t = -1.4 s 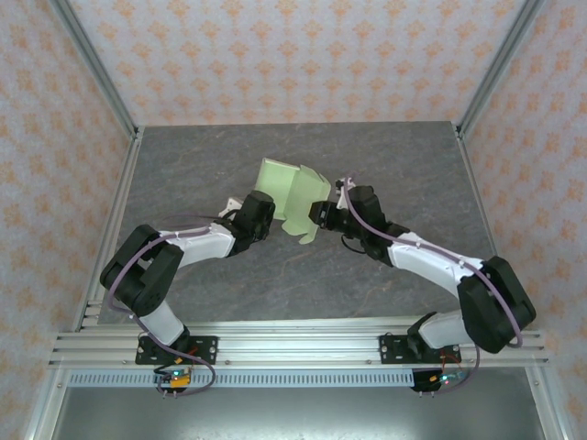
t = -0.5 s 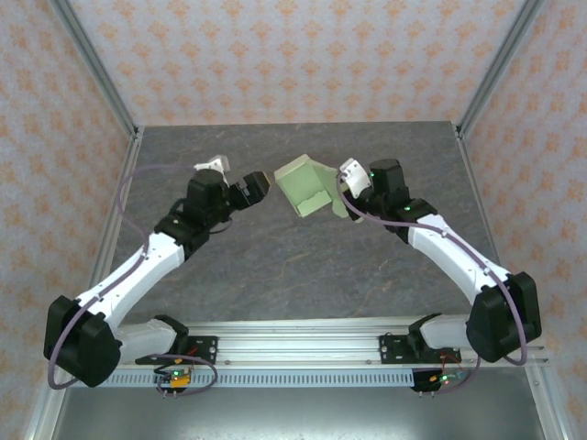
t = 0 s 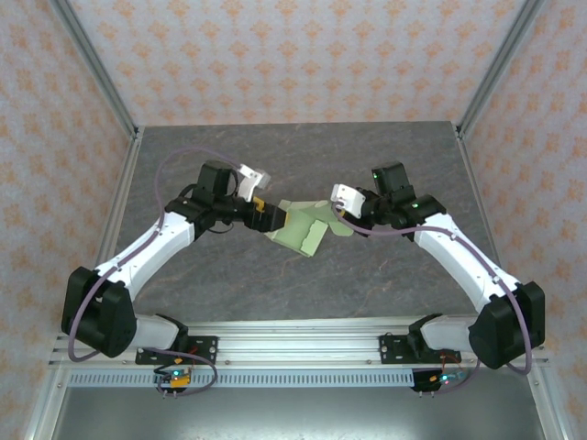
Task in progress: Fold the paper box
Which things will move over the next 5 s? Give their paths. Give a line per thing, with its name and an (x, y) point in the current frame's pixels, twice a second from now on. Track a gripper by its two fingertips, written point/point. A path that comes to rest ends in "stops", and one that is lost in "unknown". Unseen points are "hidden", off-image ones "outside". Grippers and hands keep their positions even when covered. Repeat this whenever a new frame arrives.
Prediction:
light green paper box: (306, 225) (307, 221) (307, 218) (308, 206) (309, 187) (320, 179) (324, 175) (326, 171) stops
robot's left gripper: (269, 207)/(288, 217) (272, 216)/(287, 227) (276, 217)/(283, 221) (277, 201)/(284, 202) (274, 186)/(281, 183) (282, 188)/(289, 185) (286, 186)/(293, 184) (287, 184)/(294, 182) stops
robot's right gripper: (339, 214)/(339, 213) (337, 217)/(337, 217) (335, 217)/(337, 213) (350, 190)/(371, 178) (338, 203)/(352, 201) (323, 191)/(335, 191) (334, 185)/(349, 187) (335, 185)/(348, 188) (331, 184)/(342, 186) (330, 187)/(338, 188) (334, 182)/(346, 185)

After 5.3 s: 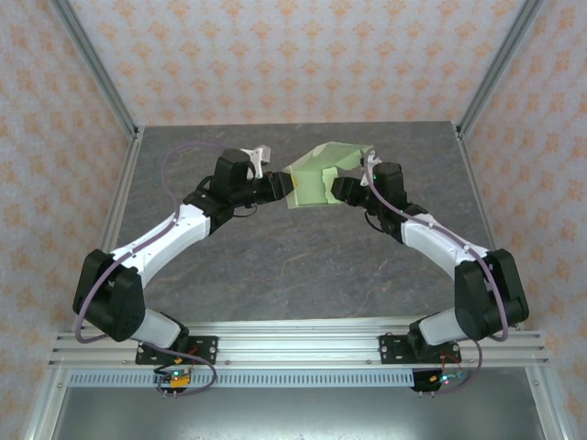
light green paper box: (324, 173) (324, 172) (328, 165) (307, 201) (310, 211) (310, 214) (311, 213) (319, 212) stops
robot's left gripper: (287, 184)/(294, 182) (287, 182)/(294, 179) (291, 183)/(297, 181) (295, 181)/(298, 179) (276, 200)/(290, 198) (272, 195)/(298, 202) (293, 198)/(299, 202) (297, 202)/(298, 202) stops
robot's right gripper: (334, 183)/(348, 185) (335, 185)/(347, 187) (331, 173)/(341, 175) (336, 180)/(341, 180) (337, 199)/(346, 198) (339, 218)/(351, 214) (337, 223)/(349, 213) (336, 221)/(345, 213) (340, 224)/(347, 215) (340, 218)/(349, 209) (343, 222)/(352, 214)

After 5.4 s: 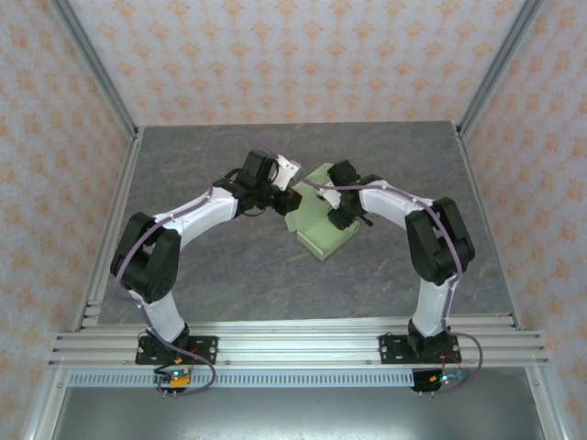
light green paper box: (320, 211) (318, 208) (316, 204) (321, 212) (322, 214) (319, 209) (317, 208) (321, 210) (326, 207) (333, 186) (335, 184)
robot's left gripper: (301, 200)/(302, 201) (301, 200)/(301, 200) (300, 197)/(300, 197) (302, 201)/(303, 201) (302, 201)/(303, 202) (301, 200)/(301, 200) (300, 198)/(300, 199) (304, 201)/(304, 201) (305, 196)/(305, 196) (307, 180)/(307, 180) (309, 178)/(310, 178)
robot's right gripper: (339, 221)/(346, 214) (342, 216)/(348, 210) (343, 207)/(343, 207) (341, 202)/(351, 194) (338, 208)/(347, 201) (339, 211)/(342, 208) (338, 210)/(342, 206) (343, 206)/(357, 199) (371, 188)/(386, 202) (363, 177)/(368, 198) (362, 173)/(364, 190)

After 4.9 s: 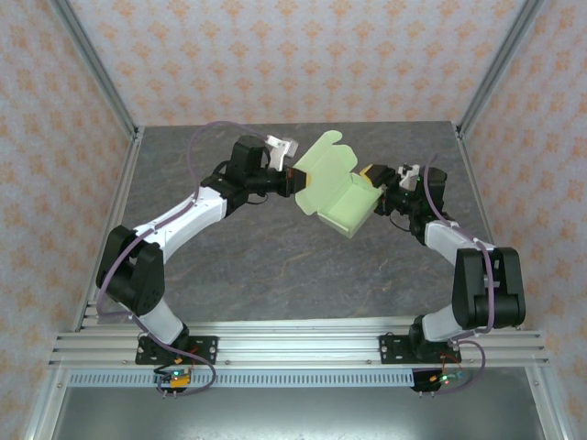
light green paper box: (336, 184) (335, 185) (334, 185) (335, 185) (334, 183) (333, 185) (331, 189) (326, 197) (312, 212) (315, 215) (318, 218)
robot's left gripper: (309, 178)/(309, 178) (310, 178)/(310, 178) (310, 179)/(310, 179) (310, 179)/(310, 179) (311, 178)/(311, 178) (310, 179)/(311, 179) (310, 181)/(310, 181) (302, 187)/(302, 187) (298, 198)/(298, 199) (289, 194)/(295, 203) (287, 204)/(296, 210)
robot's right gripper: (362, 173)/(364, 191) (360, 178)/(362, 190) (357, 183)/(360, 192) (358, 177)/(362, 193) (360, 173)/(362, 184) (355, 179)/(359, 187) (353, 183)/(358, 190) (351, 180)/(362, 198) (361, 191)/(373, 201) (350, 197)/(367, 202) (344, 198)/(356, 201)

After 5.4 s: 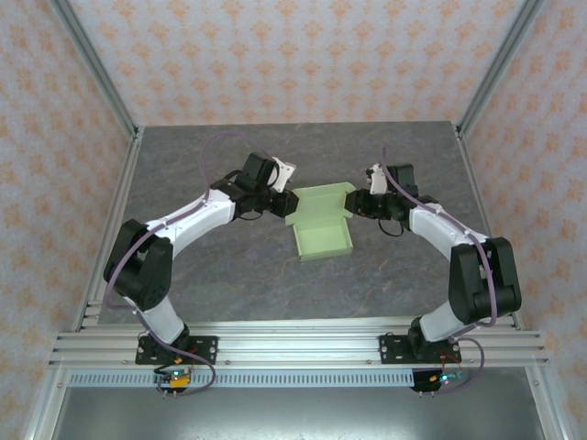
light green paper box: (321, 221) (320, 222) (320, 214) (321, 212) (321, 210) (320, 203) (318, 196) (323, 207) (327, 213) stops
robot's left gripper: (293, 202)/(297, 204) (294, 205)/(298, 206) (294, 201)/(295, 201) (296, 189)/(299, 189) (298, 213)/(300, 213) (299, 183)/(301, 184) (295, 188)/(297, 188) (302, 198)/(304, 199) (302, 200)/(304, 200) stops
robot's right gripper: (344, 203)/(351, 205) (345, 209)/(348, 210) (343, 201)/(347, 201) (340, 197)/(346, 199) (343, 217)/(349, 218) (339, 200)/(344, 201) (335, 193)/(341, 195) (337, 202)/(353, 207) (358, 198)/(374, 220) (356, 170)/(370, 200) (348, 186)/(358, 206)

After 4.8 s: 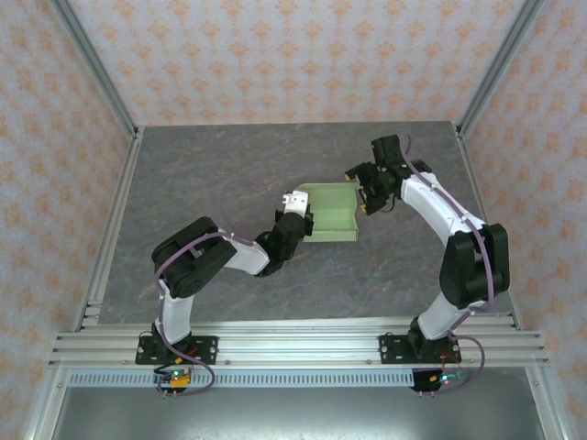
light green paper box: (328, 212) (329, 221) (327, 221) (325, 220) (324, 220) (324, 221) (322, 221) (319, 222) stops
robot's left gripper: (302, 201)/(304, 201) (298, 201)/(313, 206) (282, 201)/(302, 205) (273, 187)/(292, 176) (293, 200)/(306, 187) (297, 202)/(309, 189) (301, 216)/(313, 204) (301, 214)/(316, 200) (284, 207)/(303, 192) (285, 218)/(306, 203) (287, 219)/(308, 203)
robot's right gripper: (350, 180)/(361, 204) (350, 194)/(358, 210) (351, 197)/(358, 214) (349, 186)/(357, 207) (344, 191)/(350, 209) (344, 195)/(349, 209) (347, 209)/(352, 221) (347, 207)/(352, 218) (339, 197)/(344, 209) stops

